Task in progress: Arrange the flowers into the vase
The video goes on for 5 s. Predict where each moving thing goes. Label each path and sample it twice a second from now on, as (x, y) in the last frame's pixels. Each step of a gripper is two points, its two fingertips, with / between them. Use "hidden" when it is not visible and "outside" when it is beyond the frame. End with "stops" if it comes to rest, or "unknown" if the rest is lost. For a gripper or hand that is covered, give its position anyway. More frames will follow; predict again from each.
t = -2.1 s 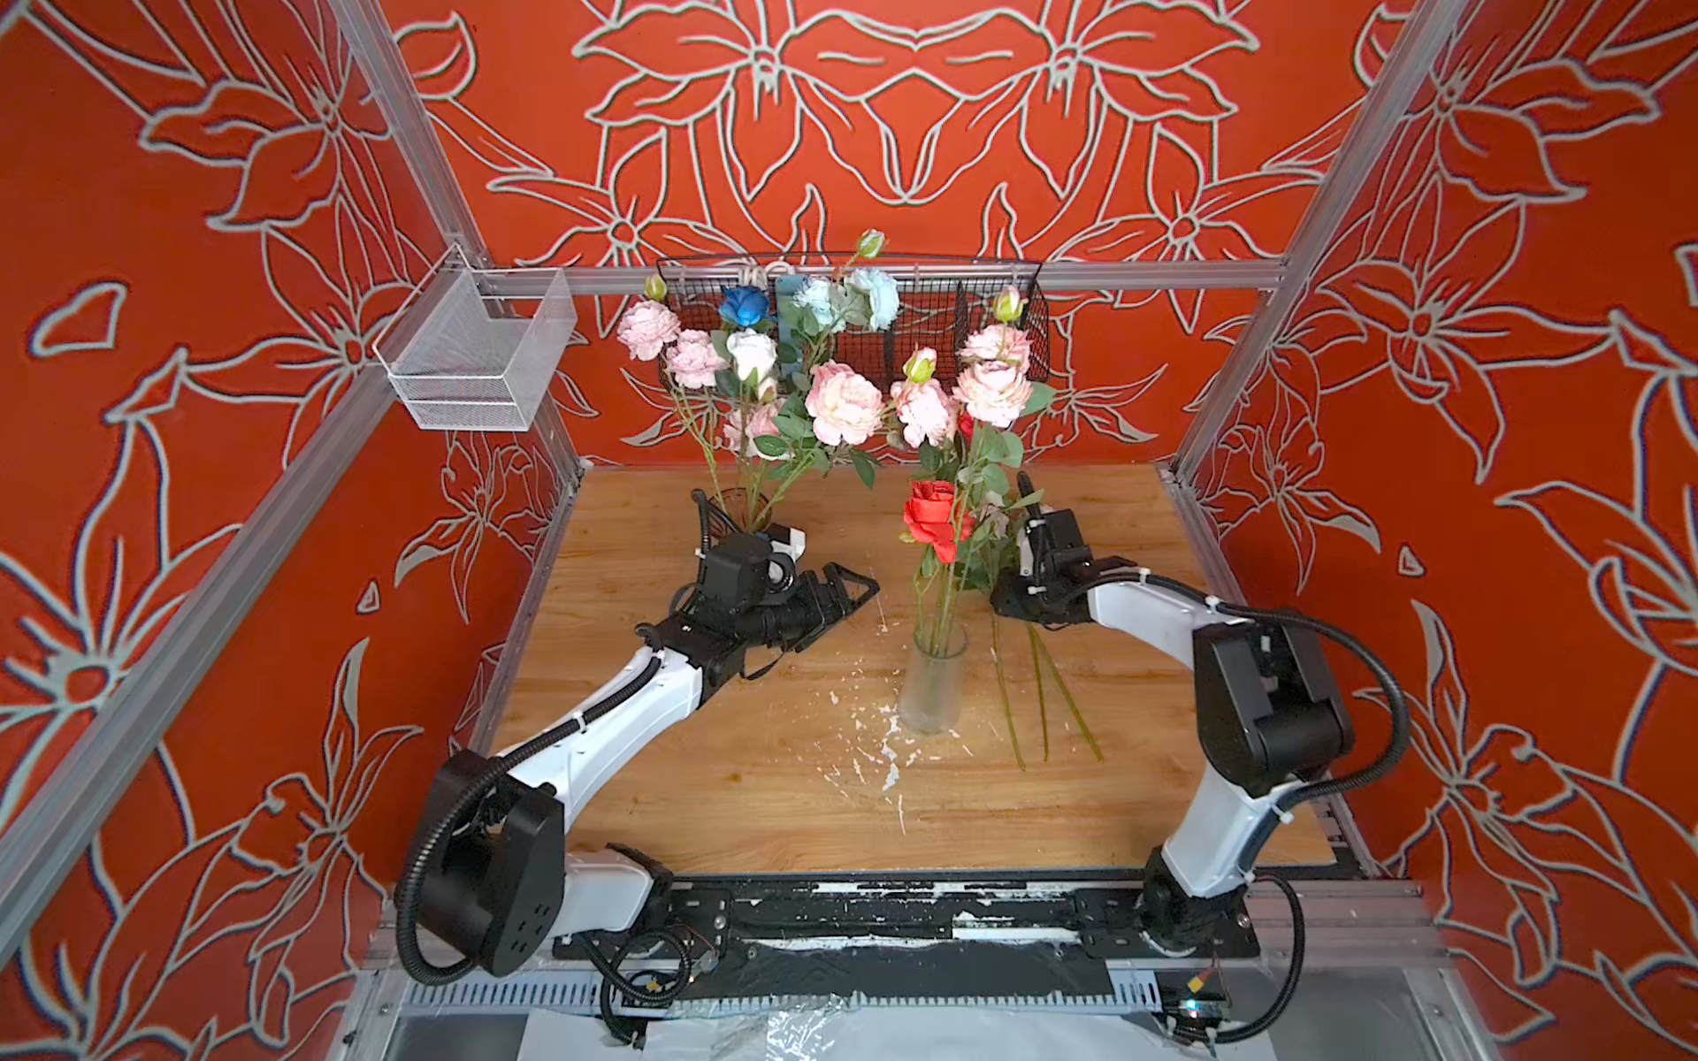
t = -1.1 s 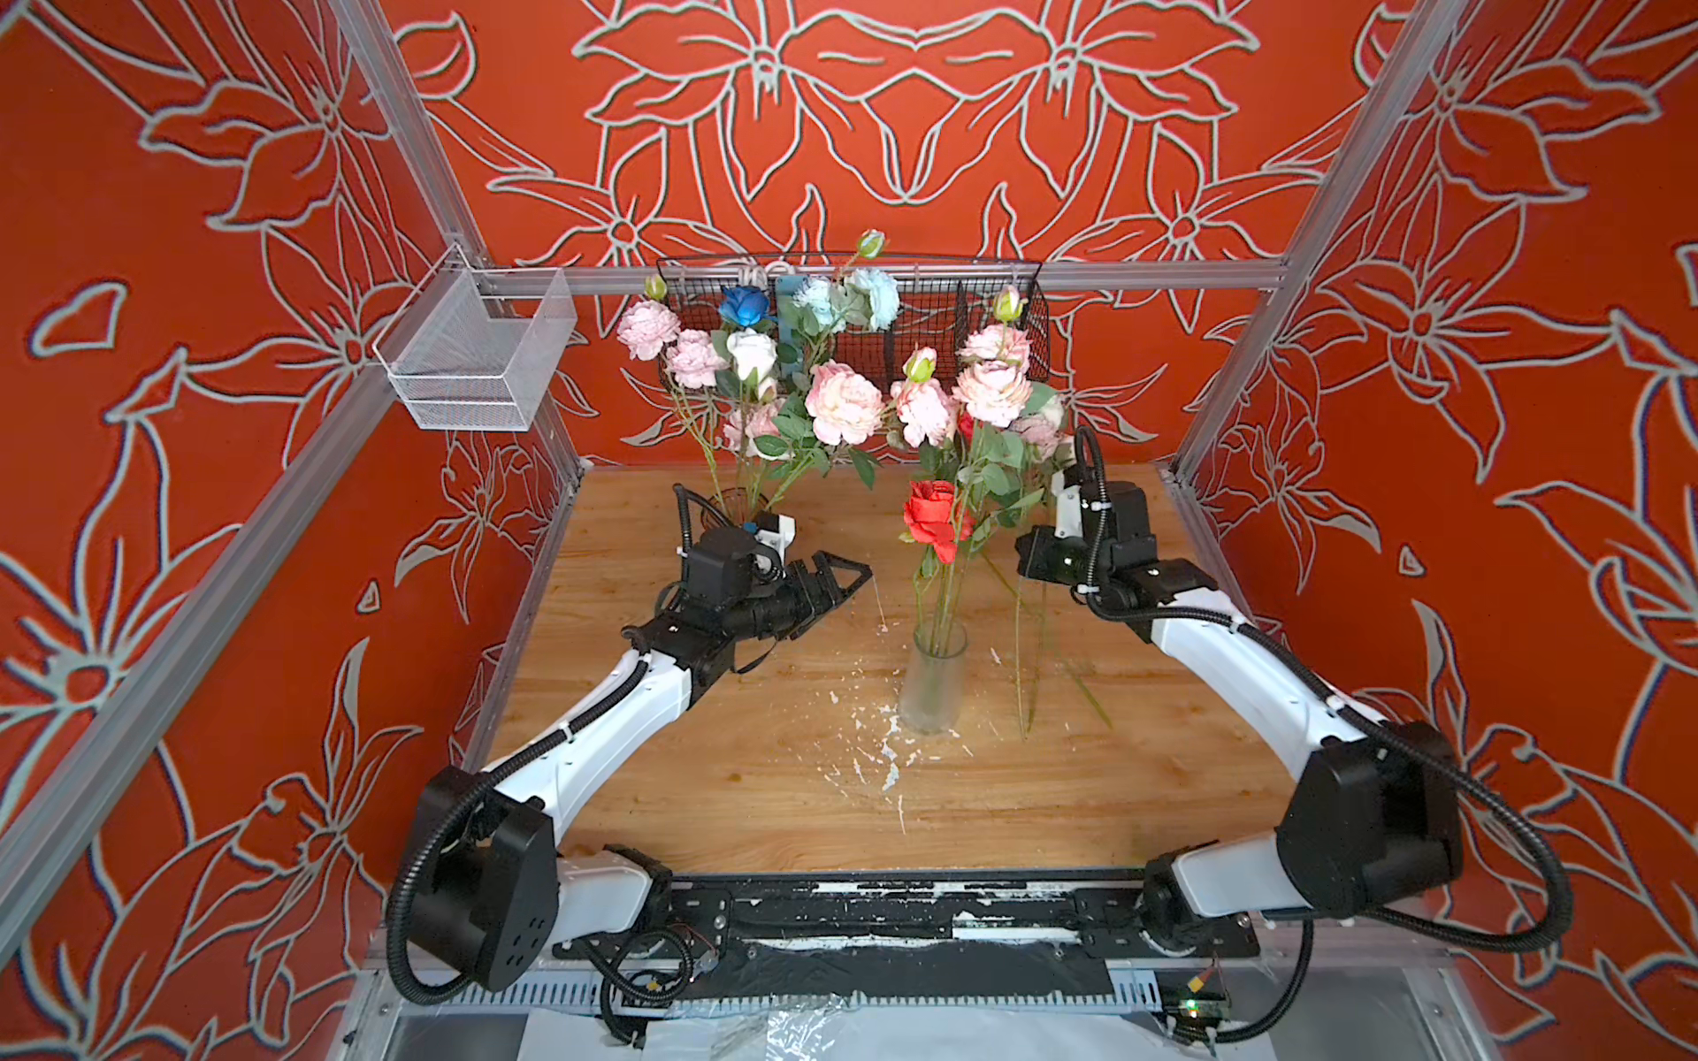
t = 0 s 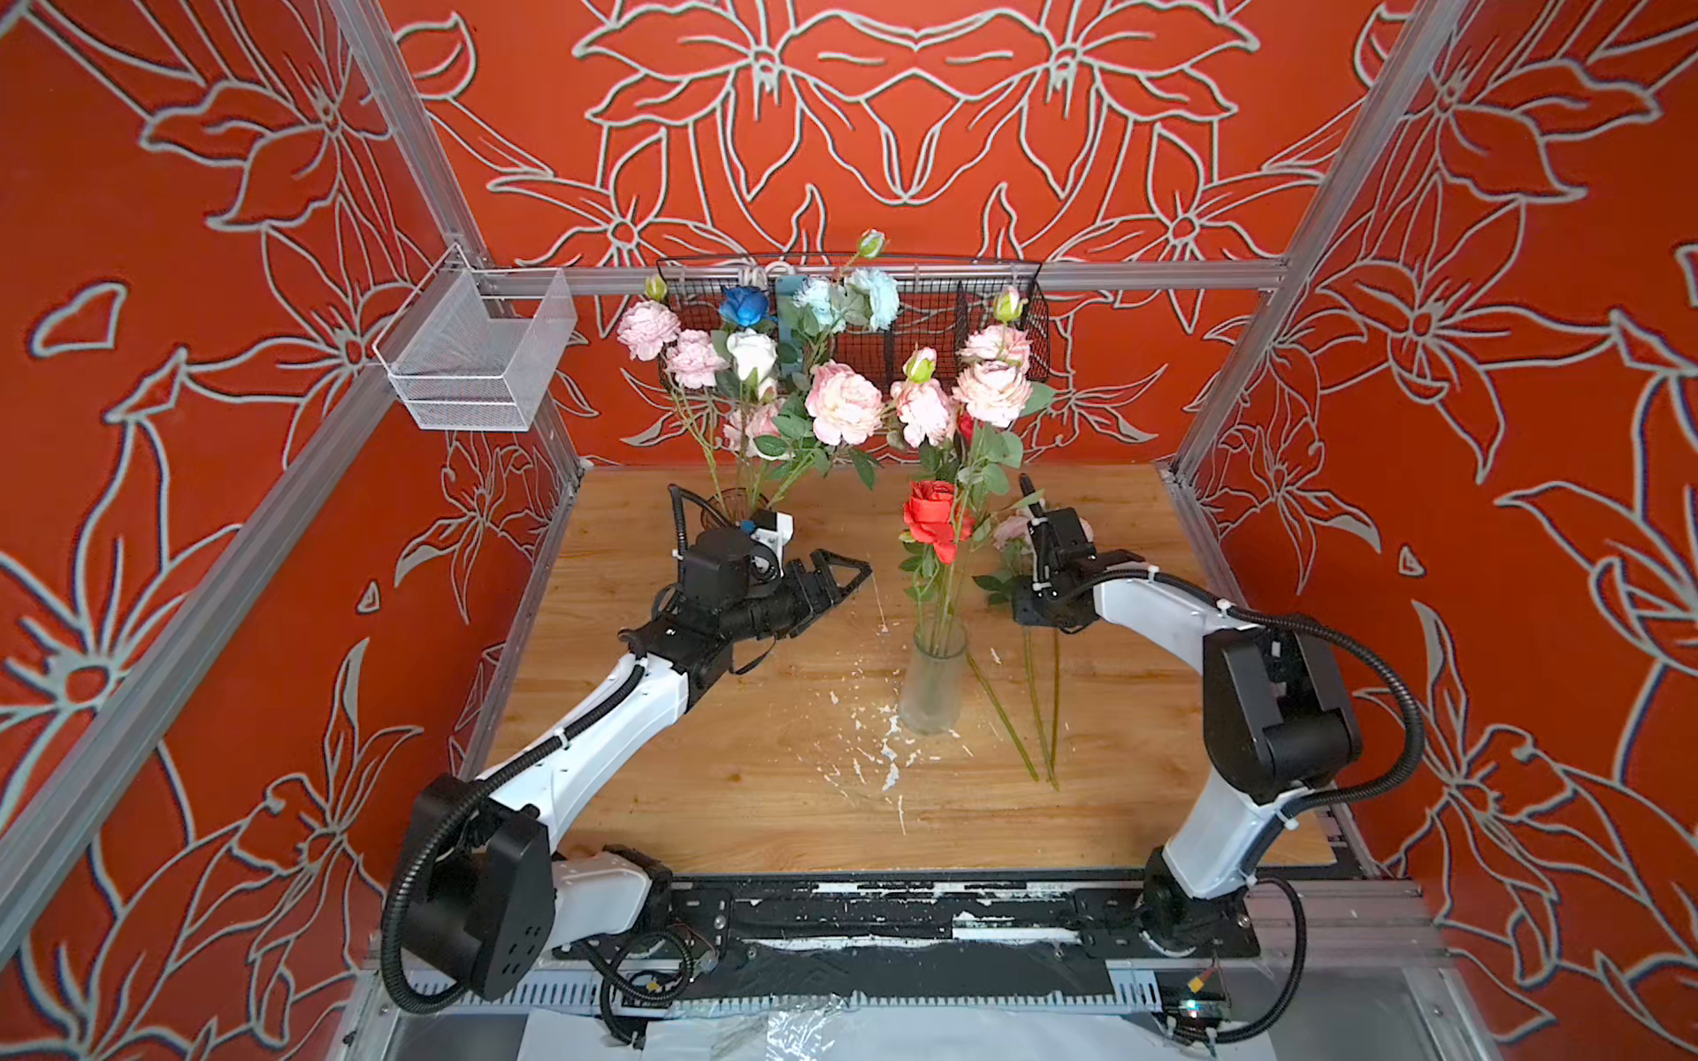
yellow rose: (960, 634) (960, 634) (966, 631) (995, 607) (1051, 552) (1090, 488) (1096, 408) (1052, 393) (1011, 464) (1035, 515) (1038, 515)
robot's left gripper: (837, 595)/(869, 570) (835, 594)/(867, 569) (831, 593)/(863, 568) (828, 589)/(860, 564) (818, 580)/(849, 556) (814, 581)/(844, 557) (824, 564)/(849, 549) stops
robot's right gripper: (1020, 608)/(1041, 610) (967, 612)/(986, 612) (961, 641)/(967, 641) (978, 607)/(978, 607) (1029, 644)/(1029, 644) (1086, 591)/(1087, 591) (1102, 498)/(1102, 498) (998, 498)/(998, 498) (968, 556)/(970, 555) (983, 589)/(1008, 577) (1006, 587)/(1048, 572)

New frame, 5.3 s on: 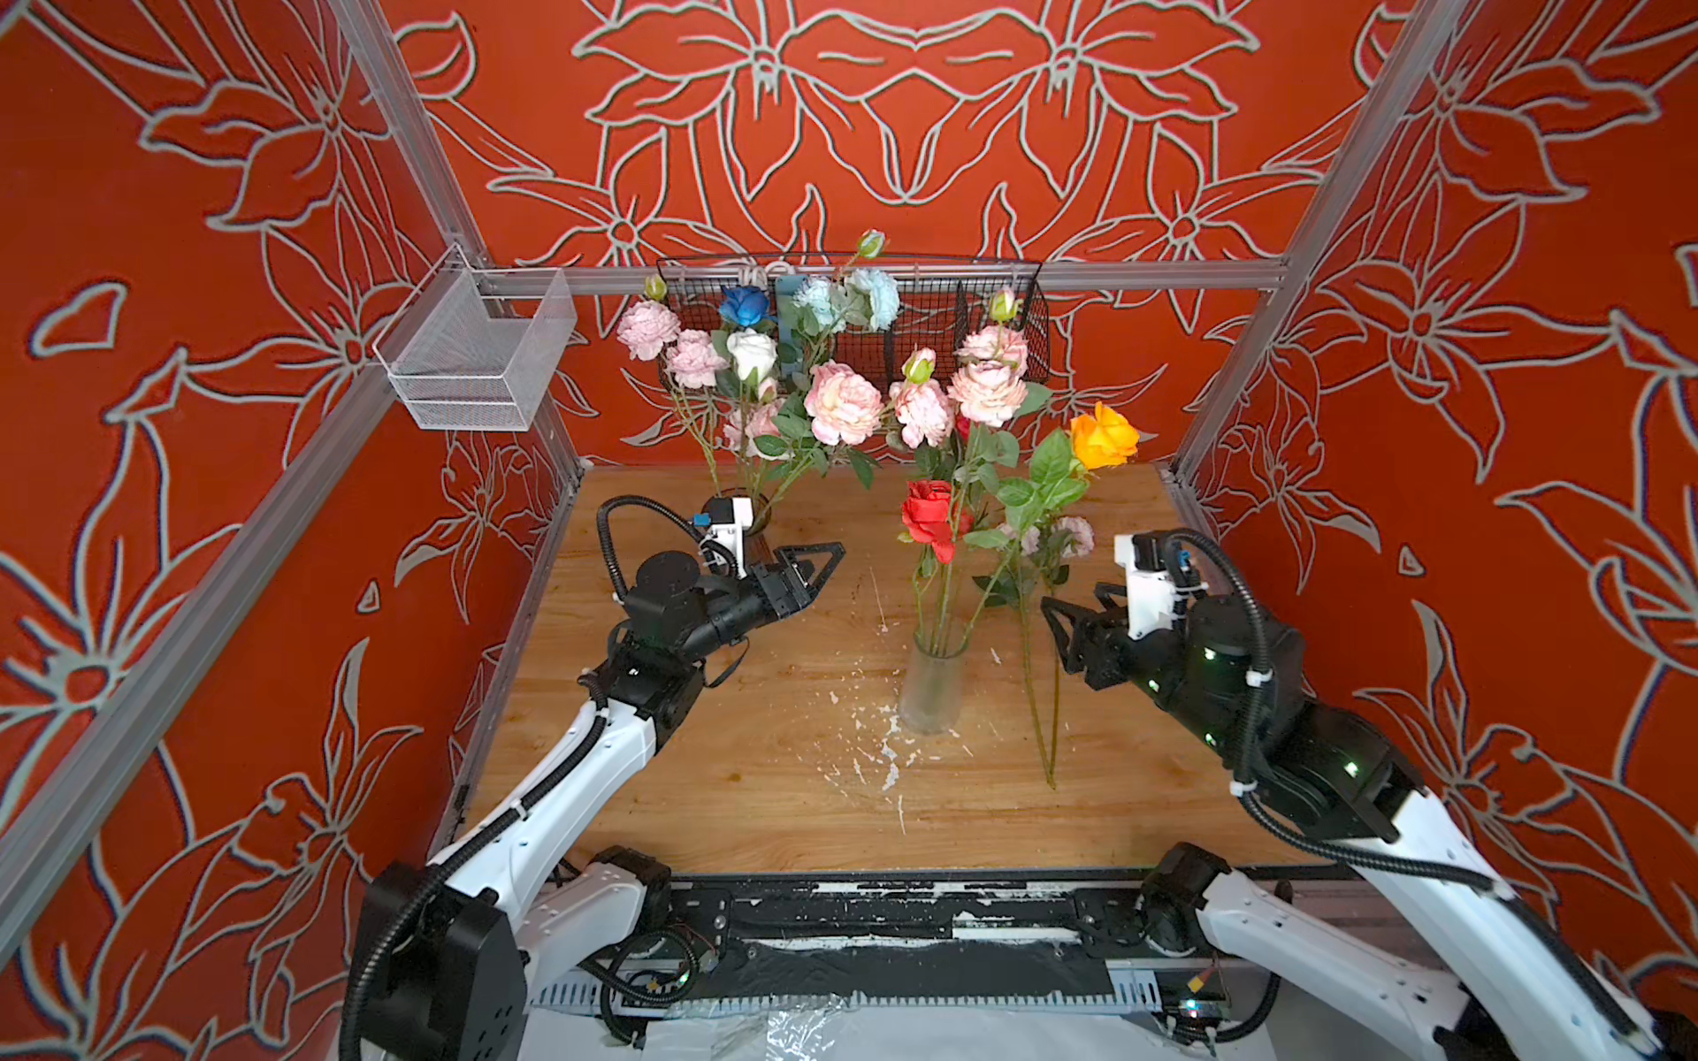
white rose: (1048, 615) (1048, 615) (1048, 615) (1057, 607) (1072, 593) (1087, 578) (1156, 536) (1207, 488) (1148, 385) (1027, 369) (952, 432)
robot's left gripper: (814, 565)/(841, 551) (723, 586)/(768, 561) (746, 678)/(783, 639) (777, 658)/(807, 617) (799, 633)/(826, 592) (806, 594)/(833, 558) (824, 569)/(852, 543) (762, 620)/(792, 591) (747, 623)/(783, 591) (747, 608)/(786, 579) (748, 601)/(785, 572)
robot's right gripper: (1043, 599)/(1092, 587) (1121, 613)/(1164, 618) (1060, 580)/(1090, 590) (1041, 609)/(1063, 615) (1053, 600)/(1054, 600) (1082, 548)/(1083, 548) (1138, 579)/(1139, 579) (1166, 556)/(1167, 556) (1115, 454)/(1115, 454) (1013, 437)/(1013, 436) (958, 490)/(959, 490)

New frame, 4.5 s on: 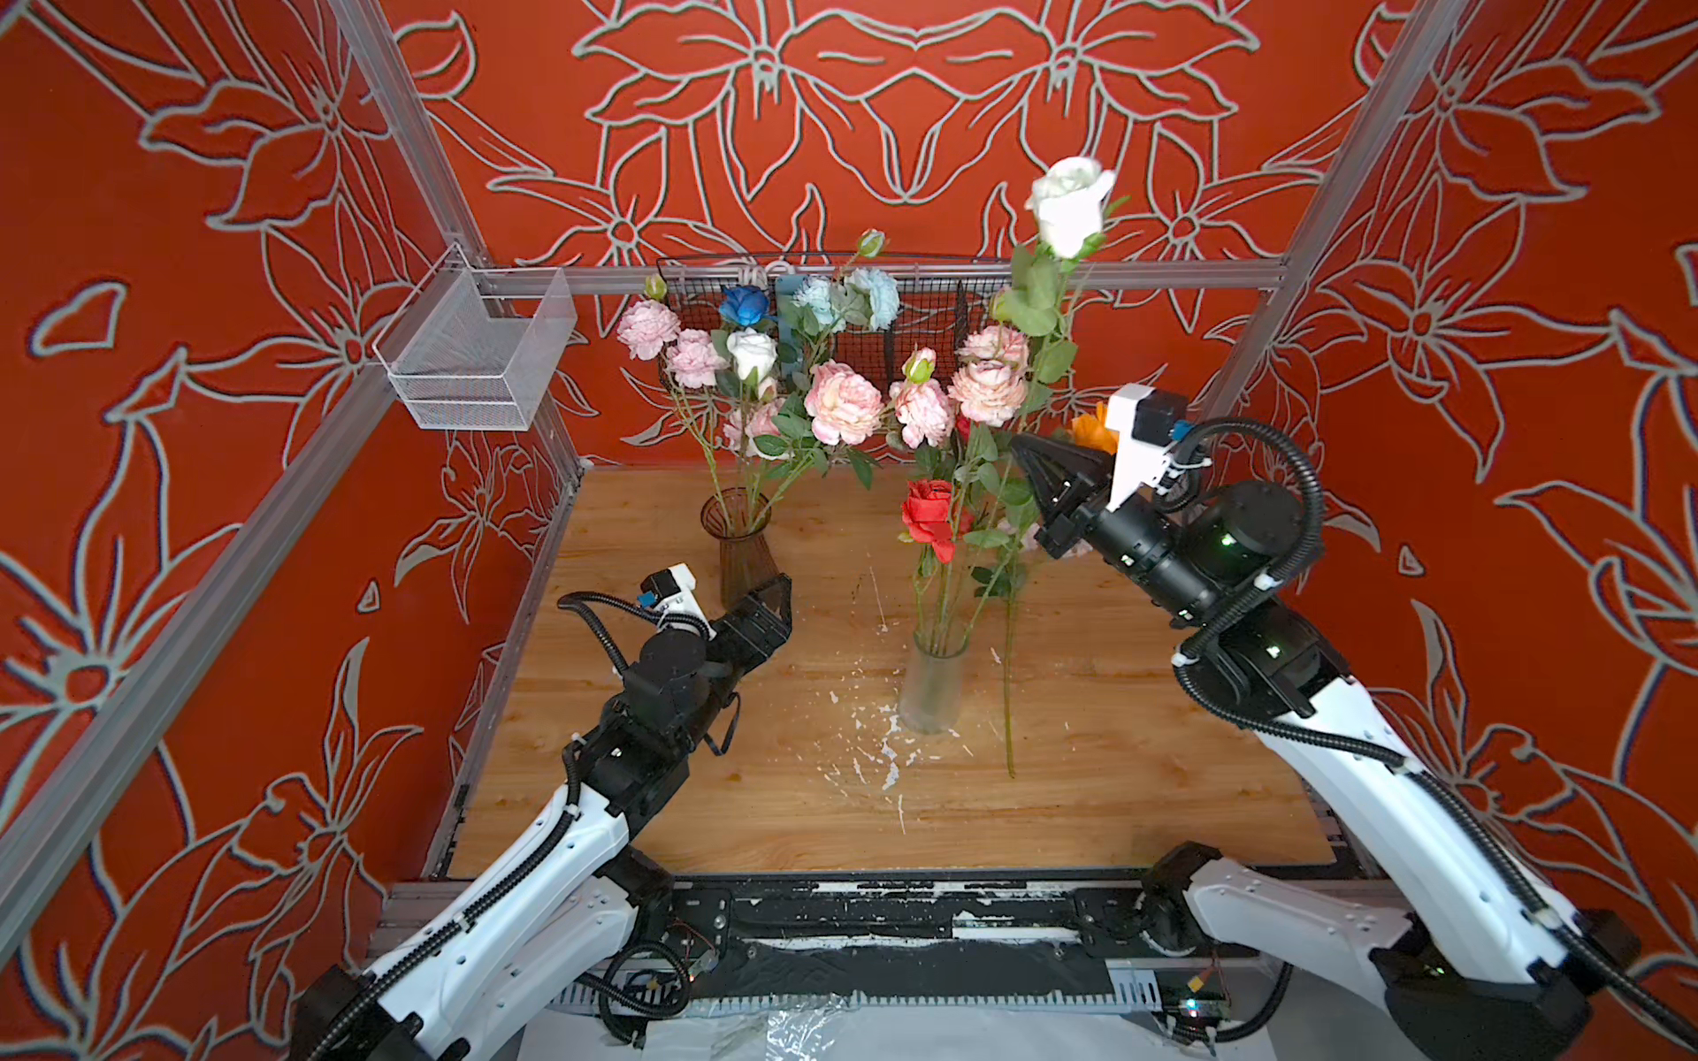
white rose: (1027, 369) (952, 432) (920, 499) (905, 532) (902, 538) stops
pink peony stem with bud: (1022, 610) (1022, 610) (1022, 610) (1022, 610) (1022, 610) (1022, 610) (1022, 610) (1028, 613) (1068, 598) (1132, 543) (1183, 464)
robot's left gripper: (747, 608)/(786, 579) (748, 601)/(785, 572) (751, 602)/(785, 573) (752, 607)/(785, 578) (752, 604)/(785, 575) (767, 615)/(798, 583) (774, 630)/(809, 599) (776, 633)/(811, 602) (774, 628)/(809, 598) stops
robot's right gripper: (1013, 437)/(1013, 436) (958, 490)/(959, 490) (923, 570)/(924, 570) (919, 598)/(933, 587) (960, 598)/(979, 582) (1062, 629)/(1081, 631) (1004, 626)/(1028, 632) (1010, 617)/(1014, 618) (1051, 606)/(1054, 607) (1102, 591)/(1106, 591) (1122, 535)/(1125, 534)

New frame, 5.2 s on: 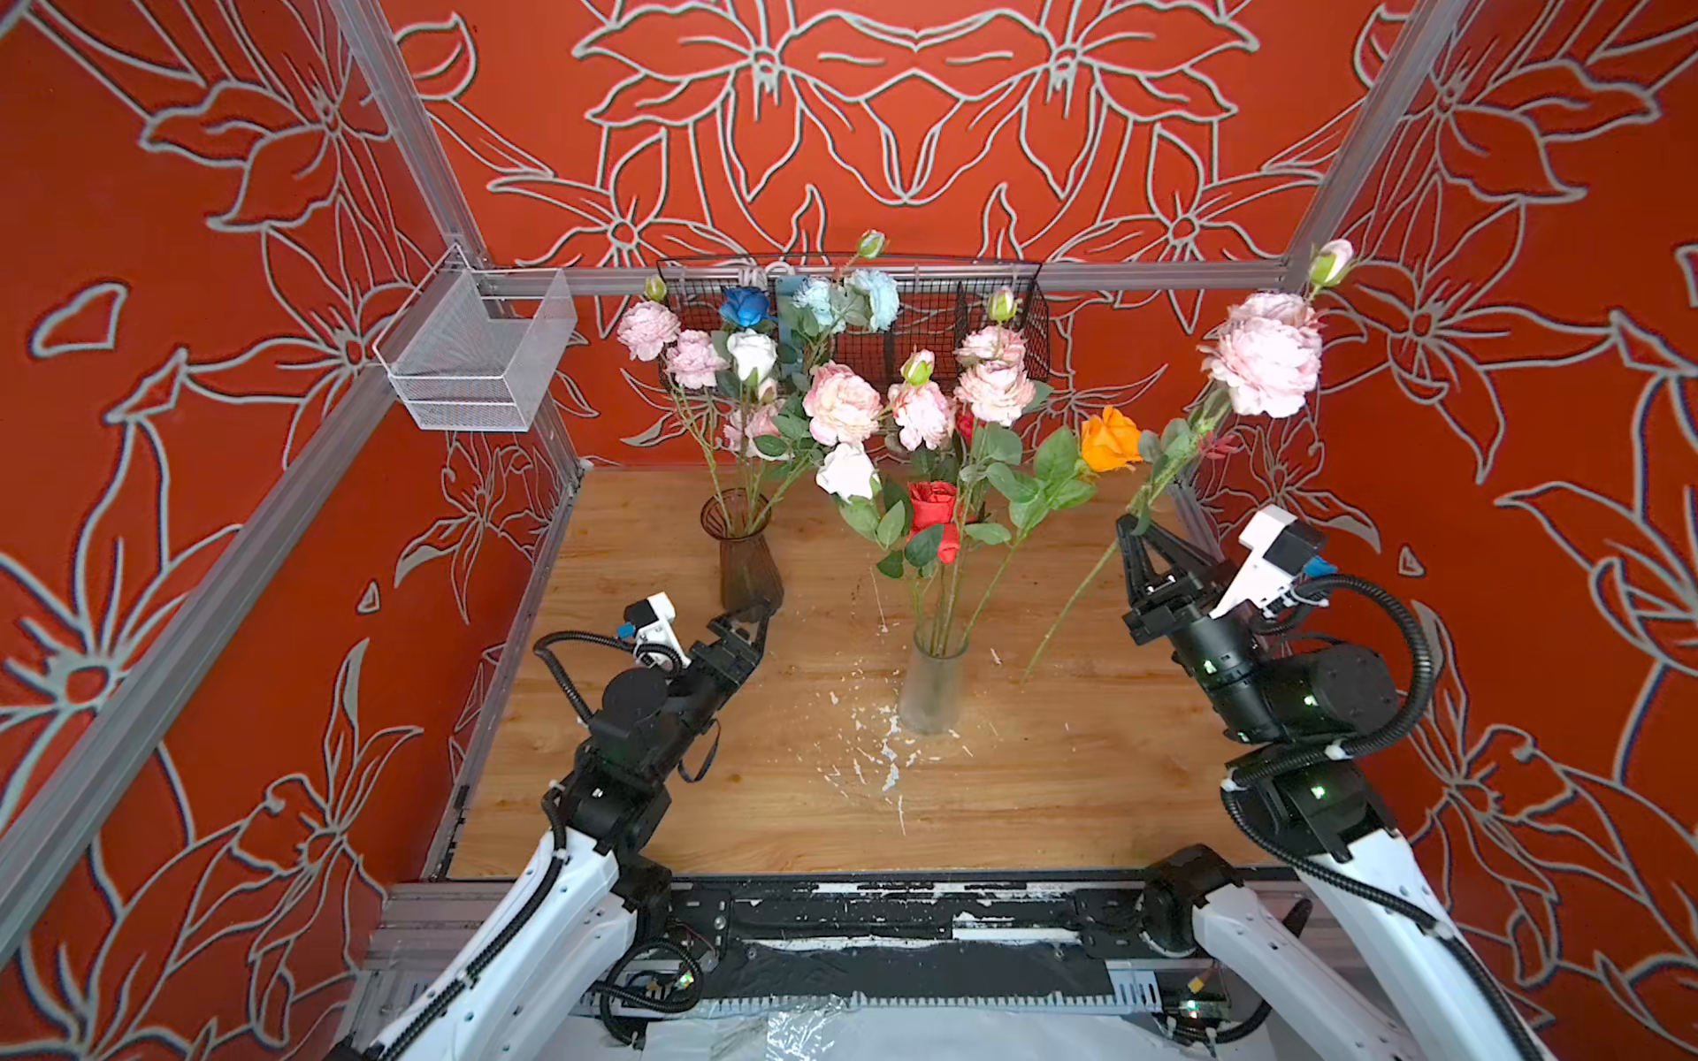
pink peony stem with bud: (1199, 427) (1008, 395) (1016, 395) (1000, 426) (980, 489) (976, 519) (984, 535) stops
robot's left gripper: (747, 630)/(768, 600) (732, 645)/(757, 614) (735, 645)/(762, 613) (737, 642)/(763, 612) (738, 643)/(765, 613) (742, 646)/(769, 614) (739, 631)/(768, 600) (670, 595)/(728, 568) (637, 648)/(708, 637) (646, 640)/(710, 633) (650, 636)/(713, 629)
robot's right gripper: (1116, 517)/(1119, 515) (978, 494)/(981, 492) (983, 490)/(986, 487) (973, 498)/(976, 496) (961, 561)/(964, 559) (951, 596)/(957, 592) (968, 617)/(991, 599) (1051, 608)/(1118, 600) (1099, 621)/(1174, 631) (1081, 641)/(1149, 637) (1067, 635)/(1130, 634)

